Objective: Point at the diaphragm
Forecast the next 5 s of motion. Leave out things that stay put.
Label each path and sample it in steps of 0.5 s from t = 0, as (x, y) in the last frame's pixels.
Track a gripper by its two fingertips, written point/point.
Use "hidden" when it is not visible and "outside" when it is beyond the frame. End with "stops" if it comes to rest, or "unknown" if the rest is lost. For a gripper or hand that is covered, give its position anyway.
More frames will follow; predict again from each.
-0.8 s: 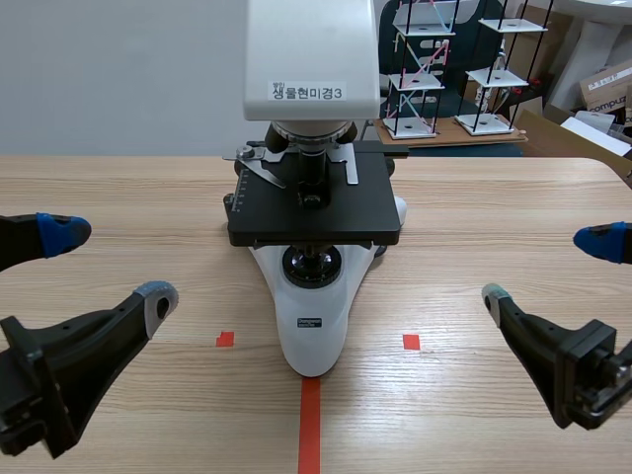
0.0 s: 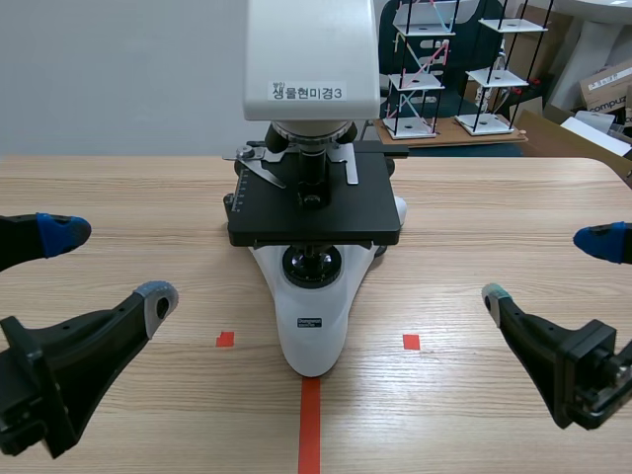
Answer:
robot's left gripper: (96, 232)/(169, 283) (96, 232)/(169, 283) (96, 232)/(169, 283) (112, 267)/(144, 291) (94, 299)/(94, 299) (109, 296)/(109, 296) (110, 275)/(110, 275) (150, 286)/(150, 286) (199, 312)/(199, 312) (197, 324)/(197, 324) (195, 317)/(195, 317)

